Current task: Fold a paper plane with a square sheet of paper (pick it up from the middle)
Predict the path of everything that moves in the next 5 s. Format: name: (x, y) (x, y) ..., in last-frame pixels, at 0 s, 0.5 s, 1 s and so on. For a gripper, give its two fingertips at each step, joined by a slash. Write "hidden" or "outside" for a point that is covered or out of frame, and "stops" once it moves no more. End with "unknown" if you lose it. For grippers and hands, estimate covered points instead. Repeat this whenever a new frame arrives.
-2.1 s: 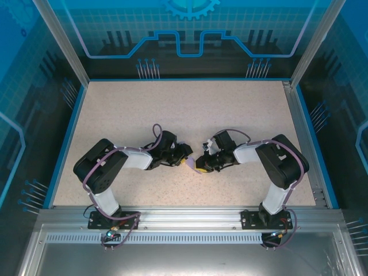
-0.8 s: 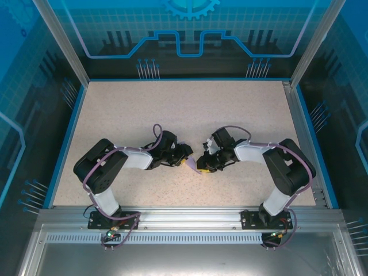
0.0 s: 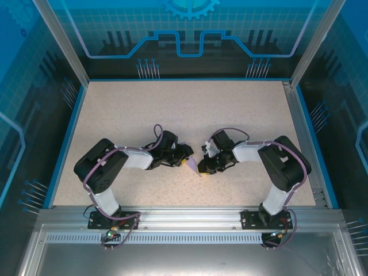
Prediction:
robot's right gripper: (198, 173)/(199, 173) (201, 176)/(201, 176) (202, 176)/(203, 176) (207, 177)/(208, 177) (193, 169)/(193, 169) (197, 175)/(197, 175) (201, 175)/(201, 175) (192, 165)/(192, 165) (193, 168)/(193, 168) stops

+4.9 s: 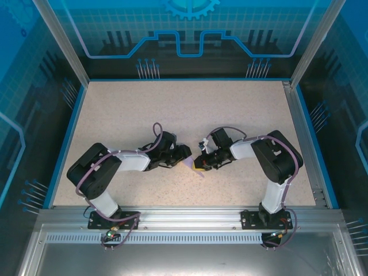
robot's left gripper: (183, 158)/(190, 154) (177, 154)/(184, 149) (166, 149)/(173, 144) (172, 145)/(179, 140) (183, 157)/(190, 153) (183, 157)/(189, 153) (183, 157)/(189, 152) (183, 157)/(189, 152) (183, 157)/(189, 152) (178, 153)/(184, 148) (170, 147)/(176, 142)
robot's right gripper: (194, 169)/(194, 169) (194, 169)/(194, 169) (194, 169)/(194, 169) (193, 169)/(193, 169) (193, 168)/(193, 168) (192, 171)/(192, 171) (198, 179)/(198, 179) (201, 176)/(201, 177) (191, 169)/(191, 169) (192, 172)/(192, 172) (192, 172)/(192, 172)

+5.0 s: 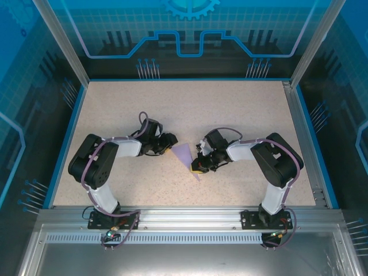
robot's left gripper: (170, 147)/(176, 142) (166, 143)/(173, 137) (175, 155)/(188, 149) (174, 160)/(186, 155) (170, 167)/(178, 163) (170, 167)/(178, 163) (170, 167)/(178, 163) (169, 167)/(177, 163) (168, 168)/(175, 165) (167, 168)/(174, 165) (163, 166)/(170, 162)
robot's right gripper: (192, 172)/(192, 172) (192, 172)/(192, 172) (202, 161)/(206, 163) (203, 162)/(208, 165) (194, 161)/(201, 163) (190, 163)/(197, 164) (187, 164)/(194, 165) (185, 163)/(191, 164) (184, 167)/(189, 166) (185, 169)/(190, 167) (188, 167)/(189, 167)

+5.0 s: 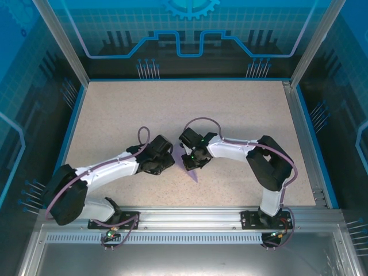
purple paper plane: (184, 159) (196, 151) (199, 149) stops
robot's left gripper: (163, 166)/(170, 162) (154, 168)/(162, 162) (153, 169)/(161, 163) (153, 170)/(162, 164) (153, 165)/(162, 159) (152, 164)/(160, 158) (151, 164)/(160, 158) (141, 159)/(153, 153) (114, 145)/(133, 137) (115, 132)/(135, 128) (111, 134)/(131, 130)
robot's right gripper: (188, 167)/(189, 167) (201, 154)/(202, 154) (200, 158)/(204, 157) (200, 157)/(203, 157) (200, 157)/(203, 157) (199, 156)/(201, 156) (197, 155)/(203, 155) (214, 130)/(230, 130) (253, 138)/(270, 140) (243, 131)/(258, 130) (236, 132)/(255, 129)

